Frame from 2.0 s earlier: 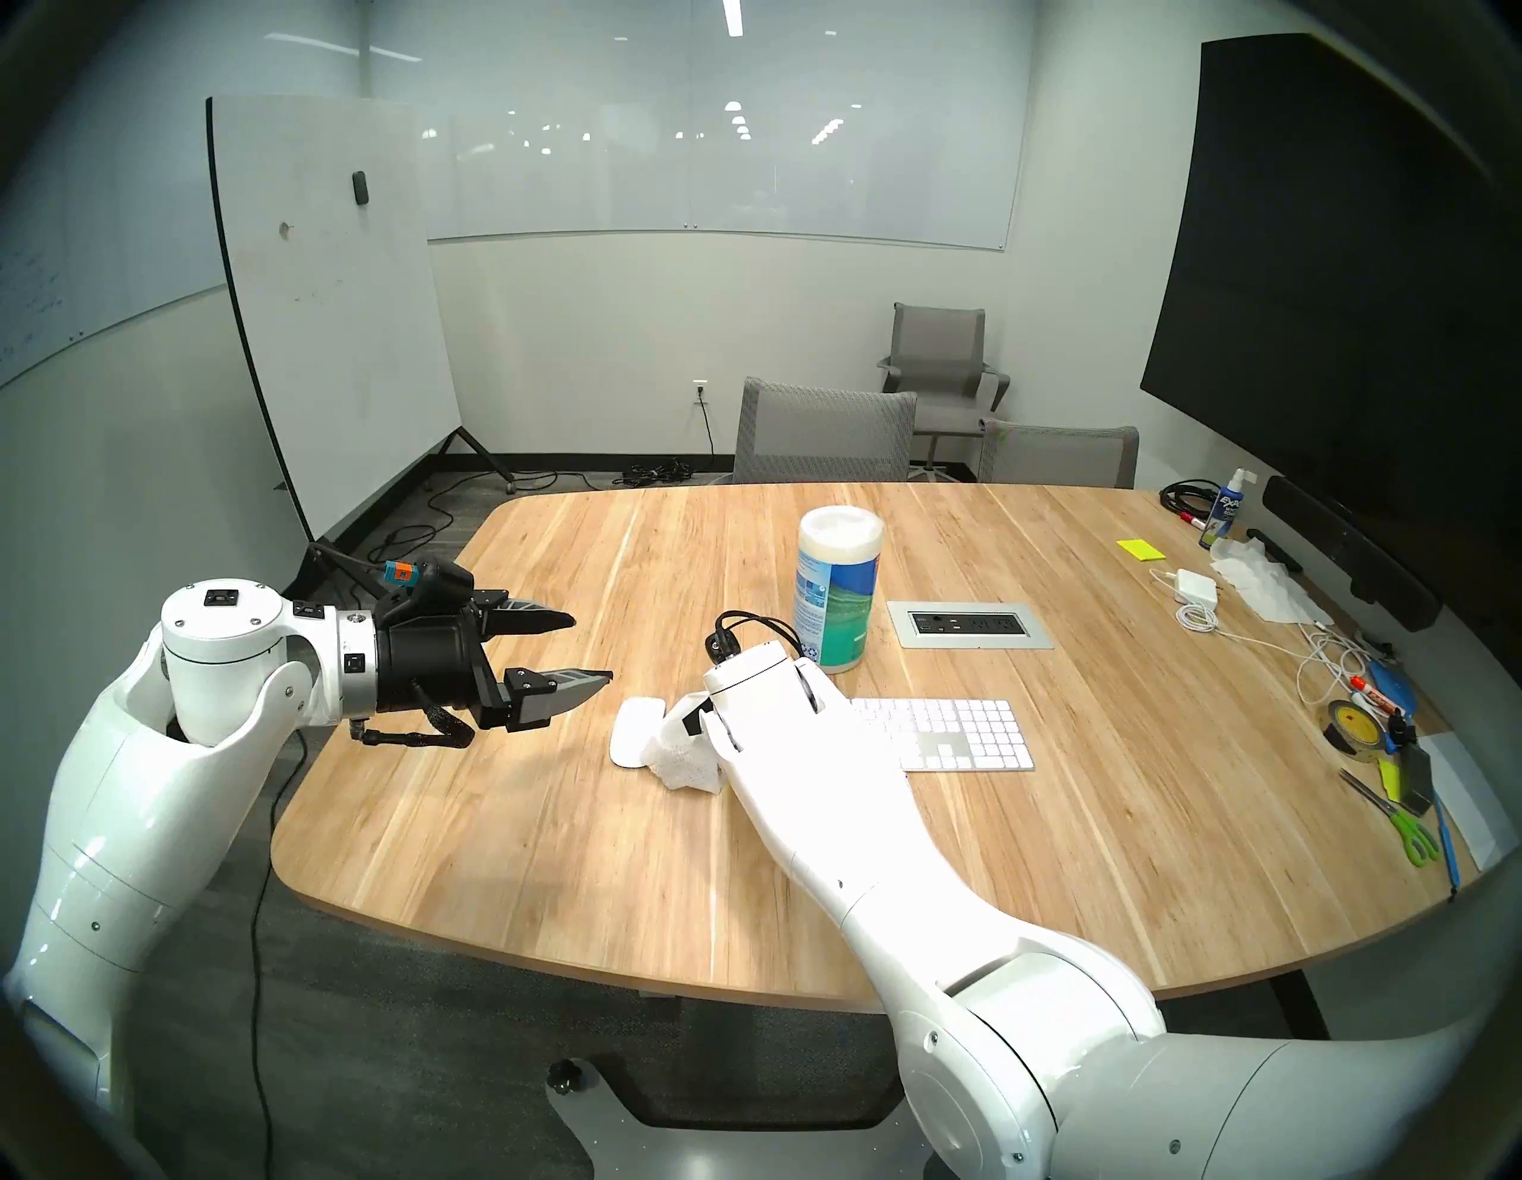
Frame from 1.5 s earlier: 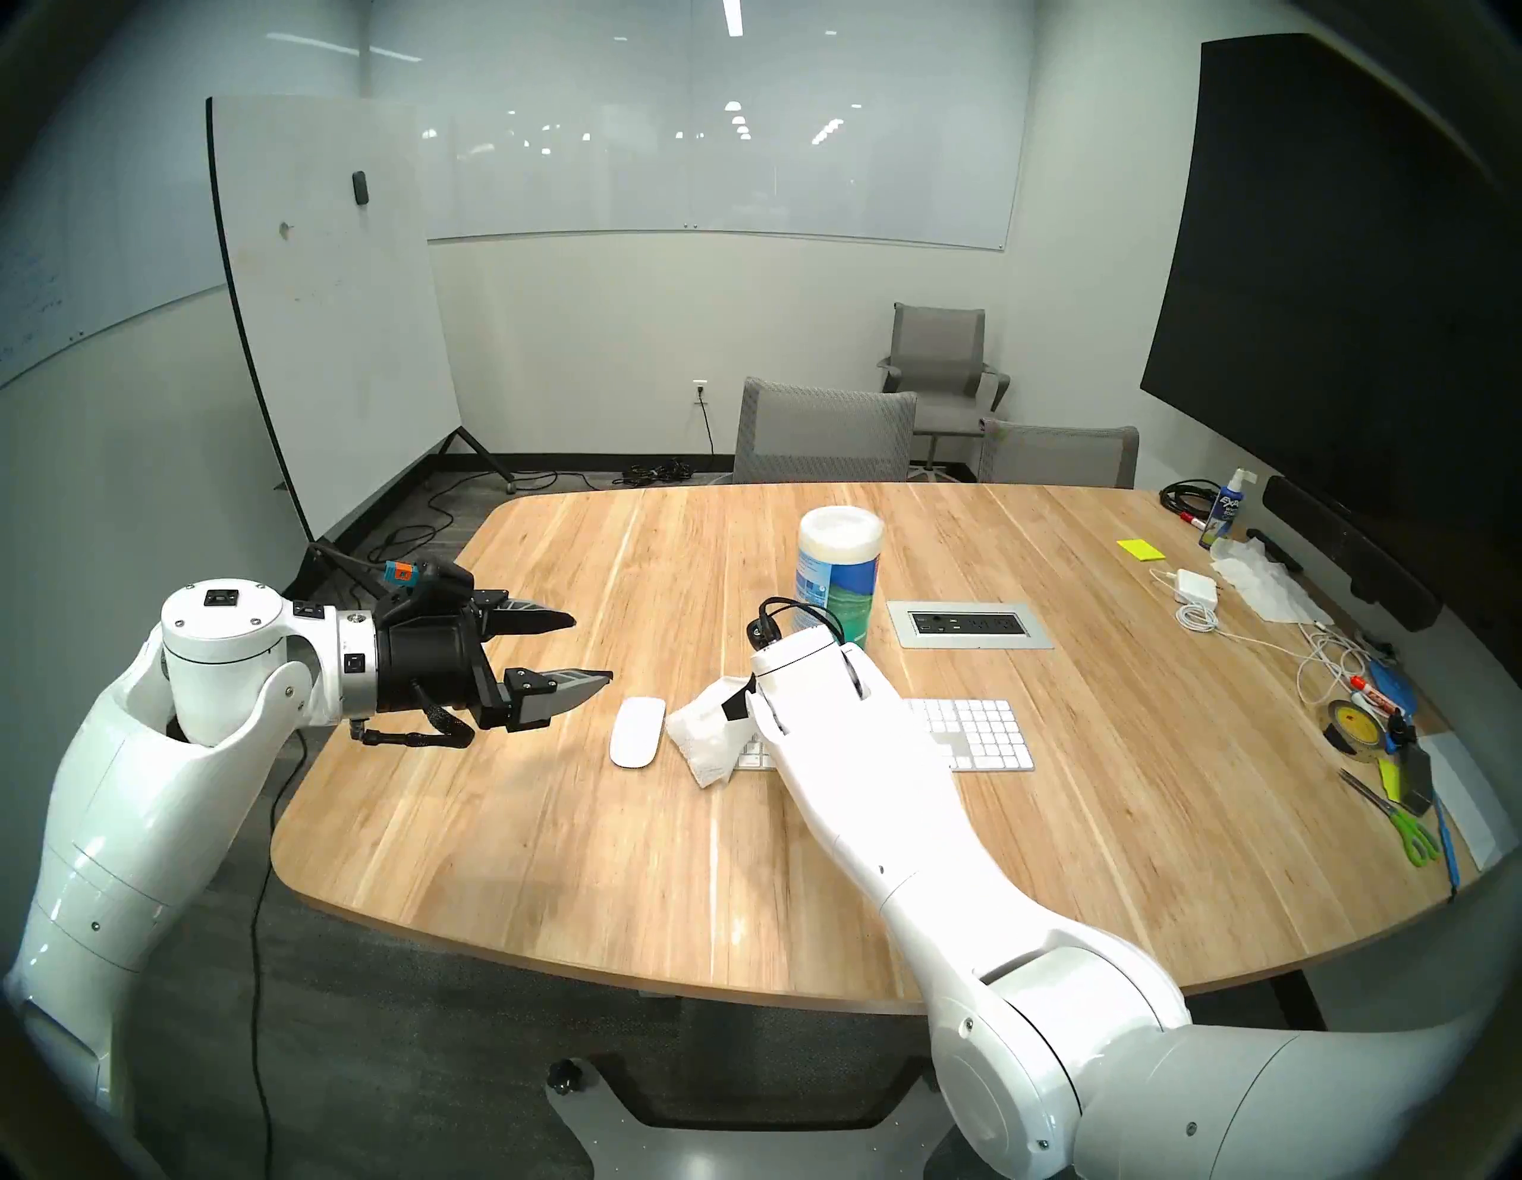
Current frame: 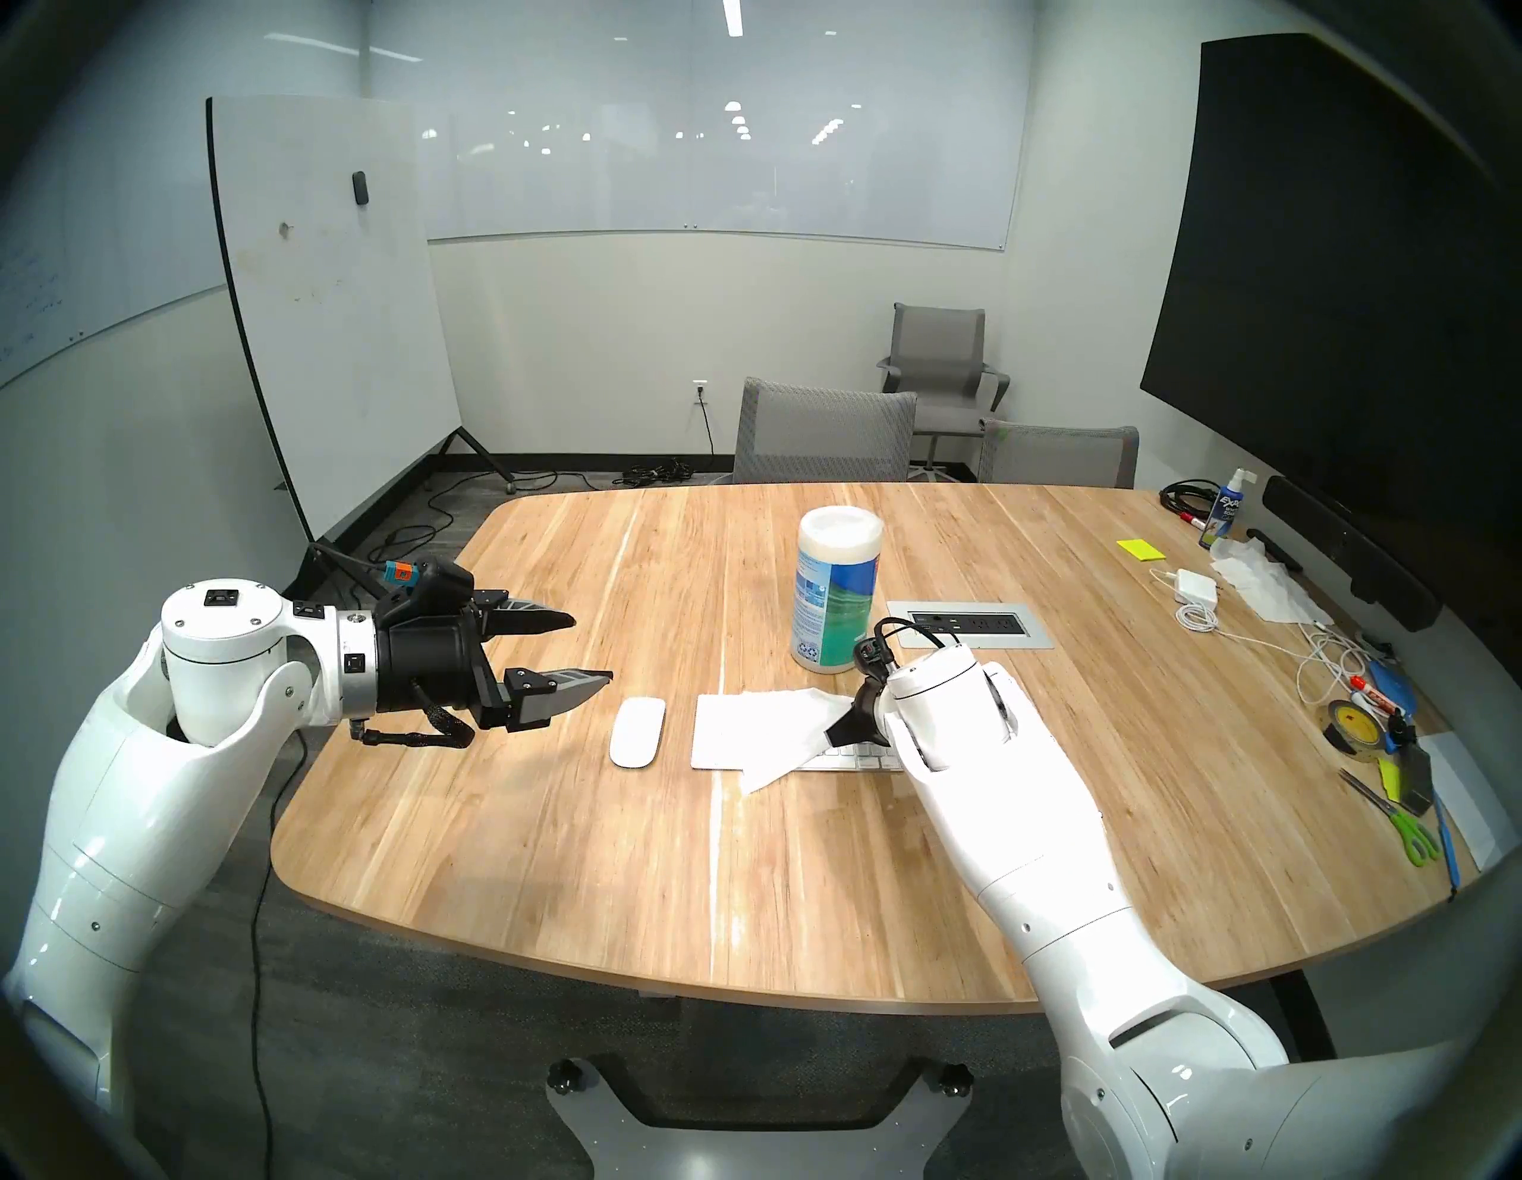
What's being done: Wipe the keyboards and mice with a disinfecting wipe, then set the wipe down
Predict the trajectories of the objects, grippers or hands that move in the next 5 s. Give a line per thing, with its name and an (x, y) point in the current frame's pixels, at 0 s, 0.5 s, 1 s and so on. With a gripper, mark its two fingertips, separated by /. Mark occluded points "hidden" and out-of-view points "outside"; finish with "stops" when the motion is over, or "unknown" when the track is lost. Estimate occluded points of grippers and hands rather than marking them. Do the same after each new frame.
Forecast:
white disinfecting wipe: (792, 733) (817, 727) (841, 721) (868, 719) (897, 719) (925, 719) (948, 719) (971, 719) (991, 717) (1002, 711) (1011, 707)
robot's right gripper: (861, 708)/(860, 709) (884, 702)/(882, 703) (904, 696)/(902, 697) (935, 688)/(933, 689) (965, 705)/(963, 706) (997, 710)/(995, 710) (1024, 702)/(1022, 703) (1044, 703)/(1042, 704) (1067, 709)/(1065, 710) (1080, 694)/(1078, 695) (1063, 676)/(1062, 677)

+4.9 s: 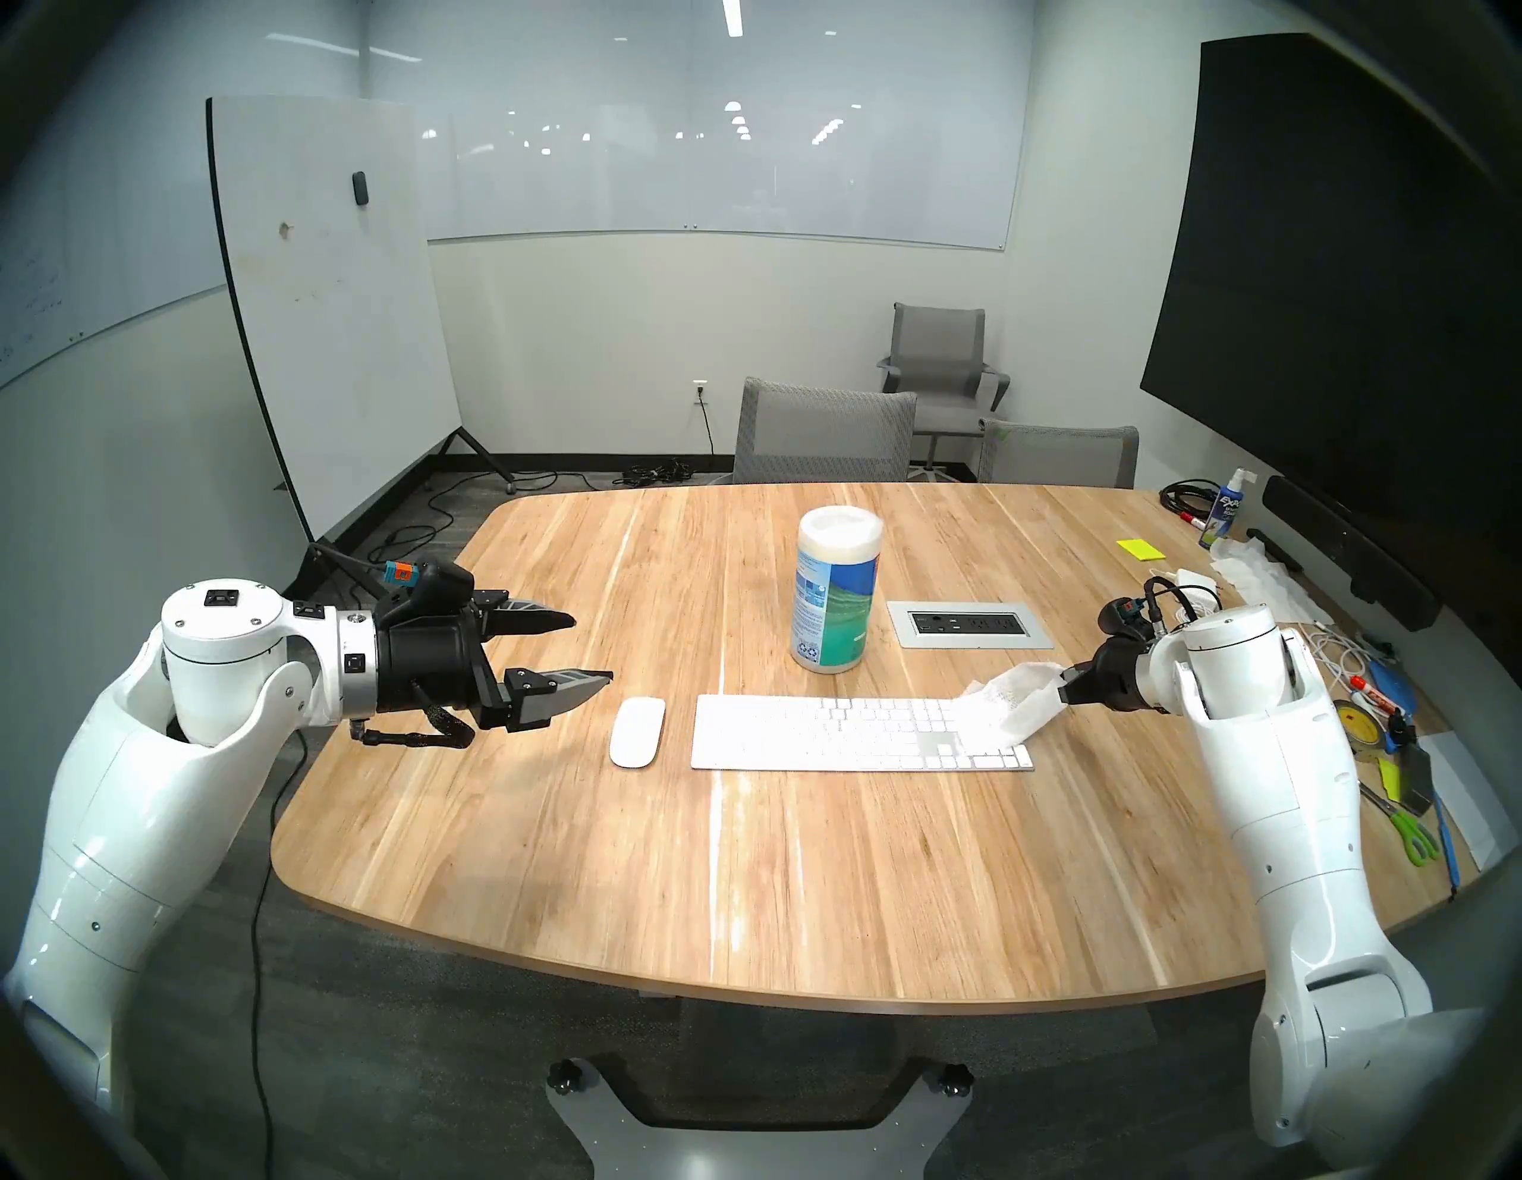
white disinfecting wipe: (1011, 707) (1011, 707) (1018, 707) (988, 709) (958, 711) (930, 713) (906, 715) (883, 715) (864, 711) (854, 704) (848, 706)
robot's left gripper: (577, 621)/(611, 670) (577, 621)/(611, 670) (577, 621)/(611, 670) (577, 621)/(611, 670) (577, 621)/(611, 670) (570, 641)/(597, 692) (603, 642)/(624, 697) (637, 634)/(657, 689) (661, 638)/(676, 692) (701, 638)/(710, 692) (726, 627)/(733, 680)
robot's right gripper: (1066, 675)/(1064, 676) (1055, 684)/(1053, 685) (1049, 677)/(1047, 678) (993, 674)/(992, 675) (962, 664)/(960, 665) (945, 651)/(943, 652) (919, 651)/(917, 652) (892, 647)/(891, 649) (872, 640)/(871, 641) (864, 629)/(863, 631) (856, 631)/(855, 632)

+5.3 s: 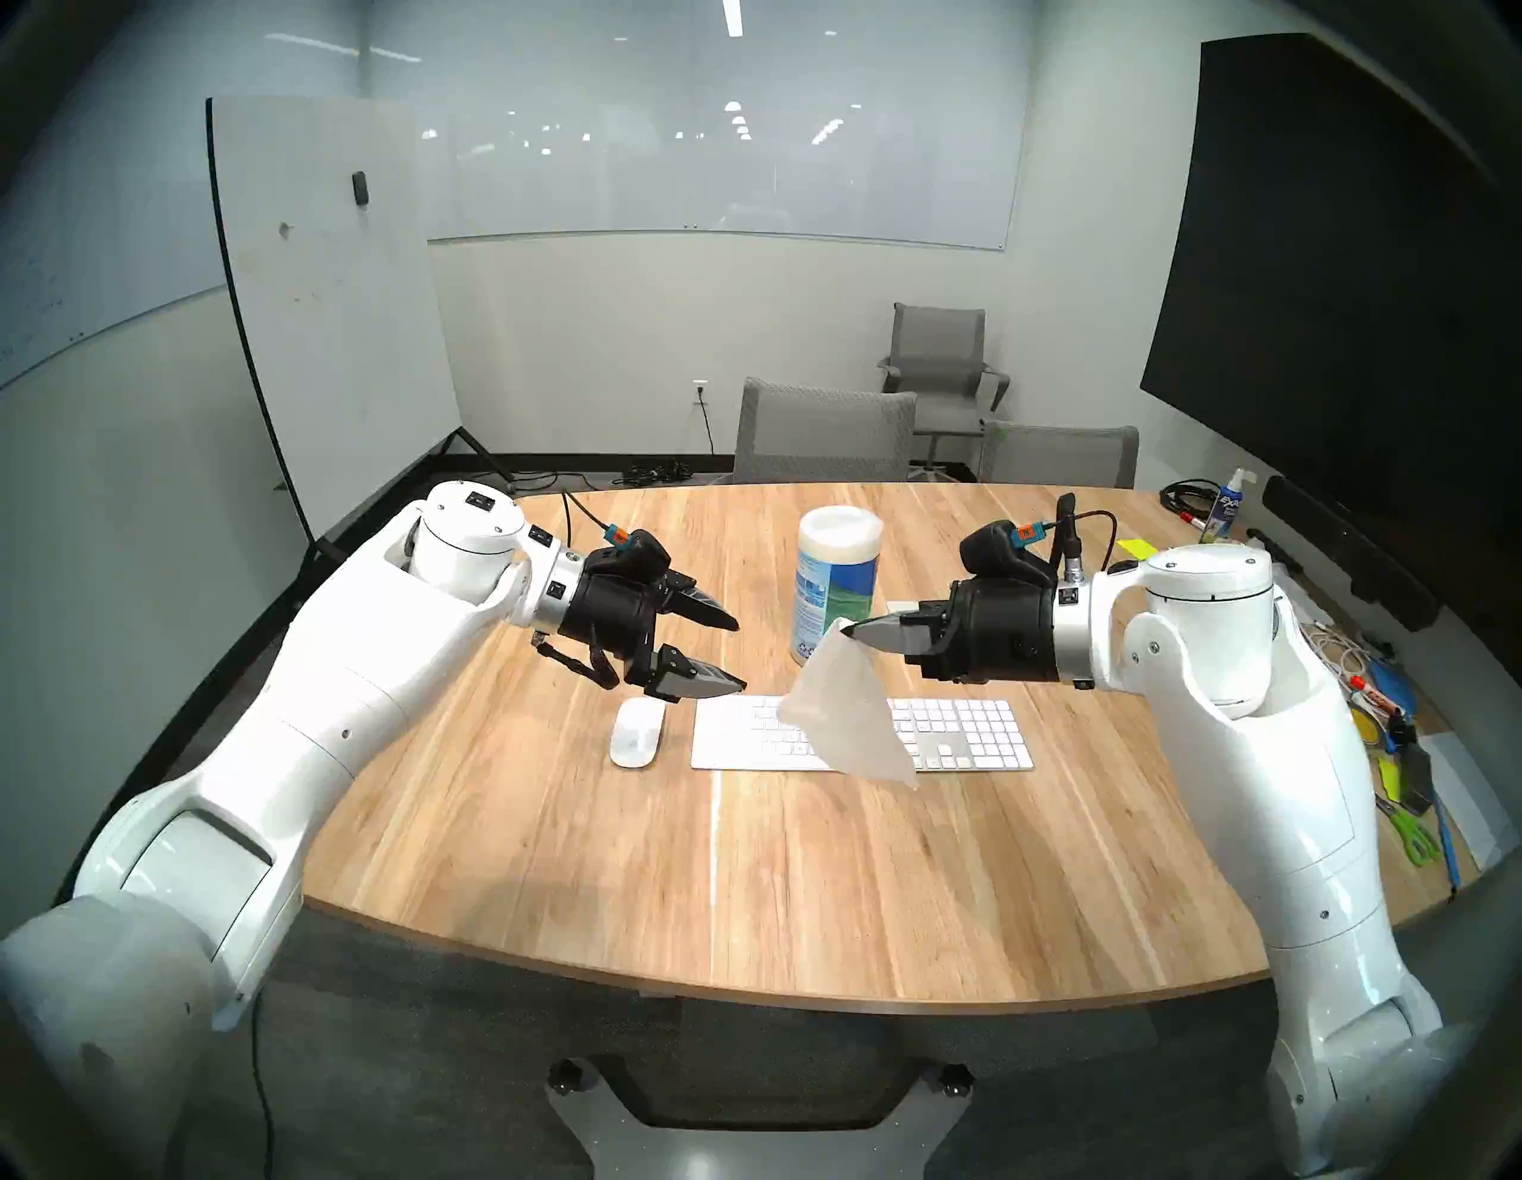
white disinfecting wipe: (844, 707) (842, 704) (842, 704) (847, 704) (851, 704) (856, 704) (858, 710) (860, 716) (862, 715) (863, 709) (838, 737)
robot's left gripper: (740, 627)/(746, 681) (768, 632)/(772, 687) (778, 638)/(782, 691) (797, 654)/(799, 708) (817, 662)/(818, 716) (832, 657)/(832, 712) (836, 657)/(835, 712) (839, 661)/(836, 711) (840, 682)/(839, 689) (842, 681)/(842, 683) (819, 691)/(819, 693)
robot's right gripper: (854, 633)/(852, 634) (852, 632)/(850, 633) (851, 631)/(850, 632) (853, 632)/(851, 633) (856, 632)/(854, 633) (859, 631)/(857, 632) (858, 629)/(857, 630) (857, 629)/(856, 629) (859, 628)/(857, 629) (875, 619)/(848, 629) (909, 613)/(865, 626)

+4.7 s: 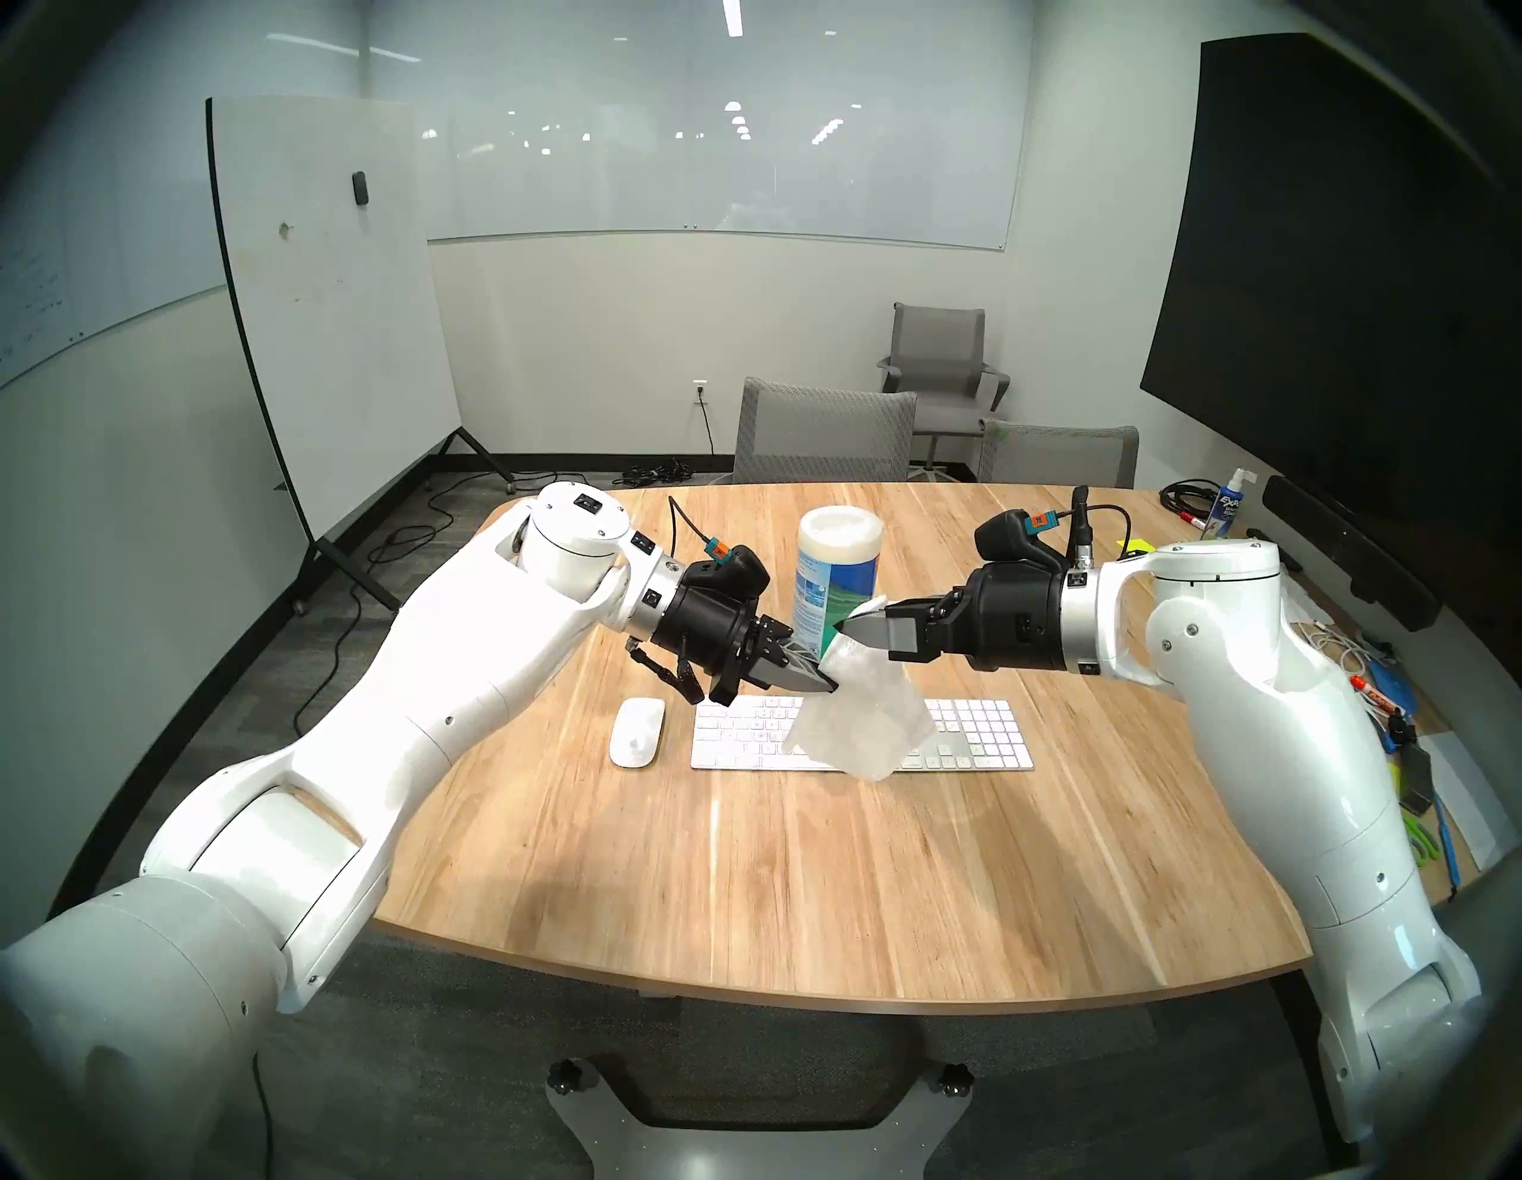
white disinfecting wipe: (863, 707) (825, 754) (775, 742) (752, 734) (728, 725) (708, 715) (704, 706) (706, 700) (697, 701) (672, 708) (634, 716)
robot's left gripper: (838, 682)/(838, 684) (804, 696)/(804, 698) (751, 685)/(751, 687) (708, 673)/(709, 675) (683, 664)/(684, 666) (680, 661)/(681, 663) (671, 649)/(672, 651) (670, 645)/(670, 647) (669, 644)/(669, 646) (642, 649)/(642, 650) (600, 665)/(601, 667)
robot's right gripper: (886, 614)/(843, 630) (924, 613)/(880, 624) (955, 613)/(910, 623) (982, 640)/(934, 650) (998, 662)/(955, 677) (1013, 649)/(979, 663) (1014, 659)/(986, 683) (1010, 648)/(984, 673) stops

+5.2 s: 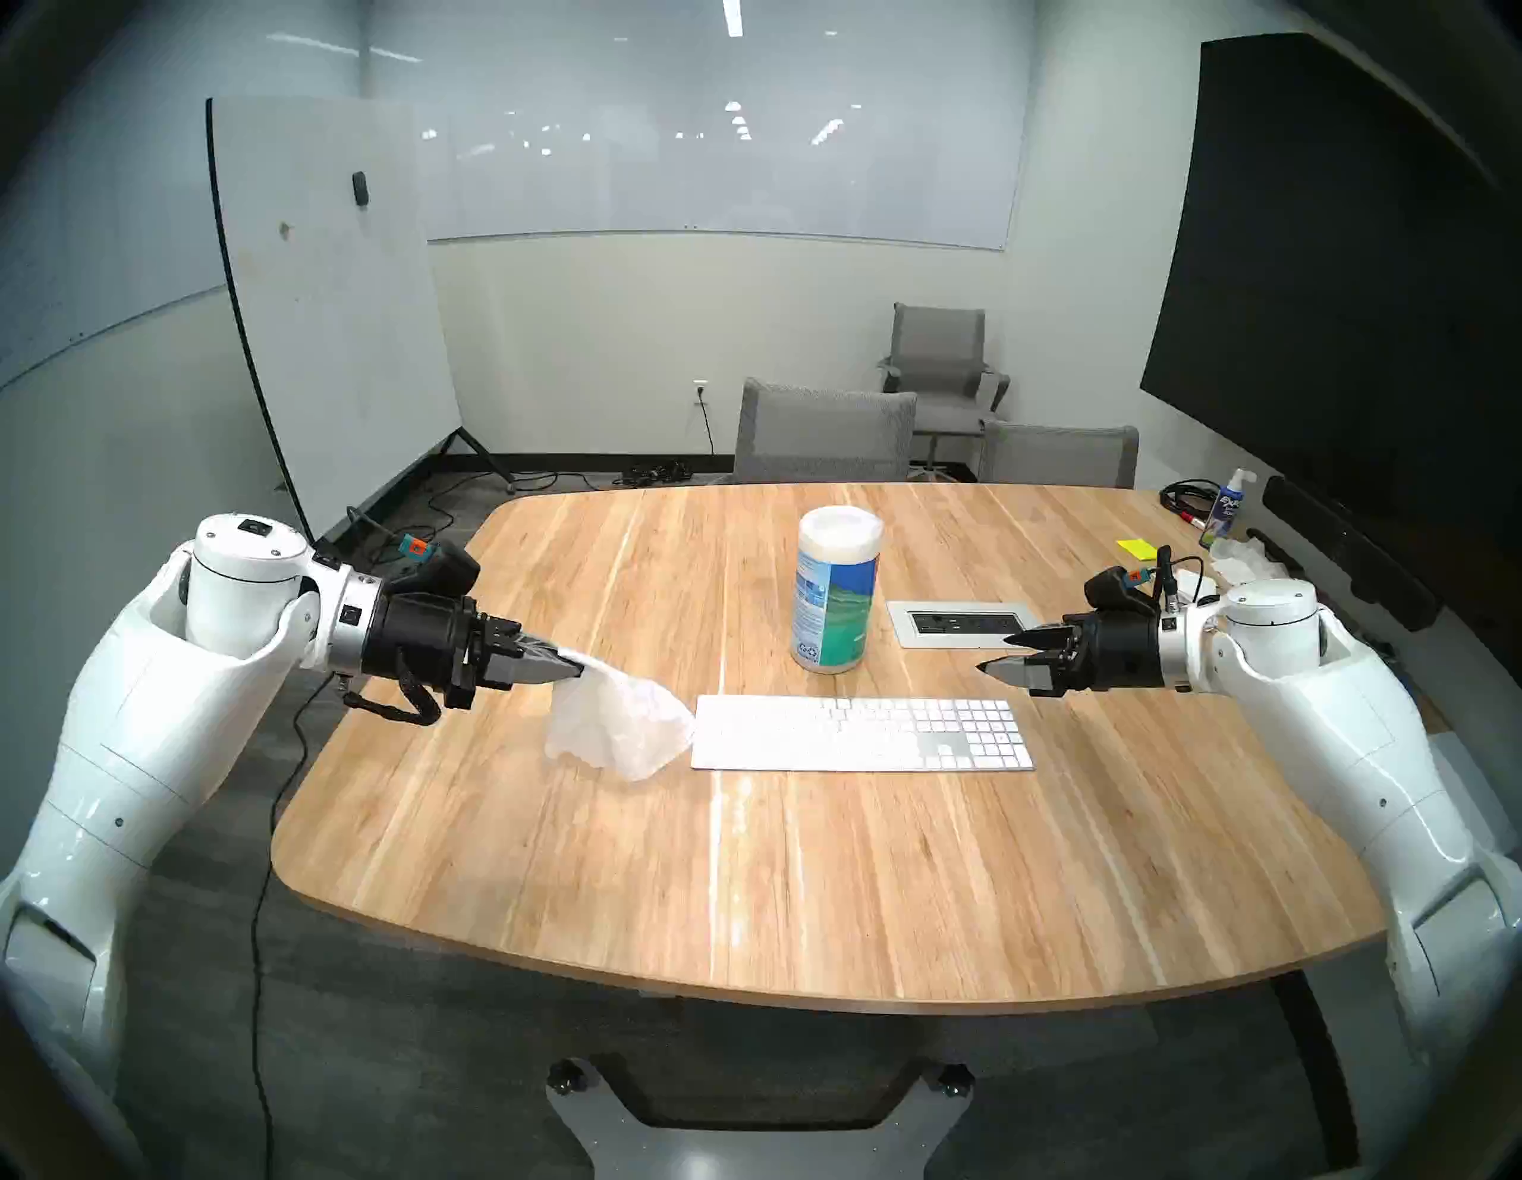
white disinfecting wipe: (618, 719) (580, 721) (594, 716) (618, 716) (635, 717) (650, 720) (651, 728) stops
robot's left gripper: (583, 665)/(584, 666) (553, 673)/(554, 674) (567, 668)/(568, 669) (599, 671)/(599, 672) (634, 666)/(635, 667) (662, 675)/(662, 676) (657, 691)/(658, 692) (641, 696)/(642, 697) (634, 712)/(635, 713) (634, 722)/(635, 723) (640, 727)/(641, 728)

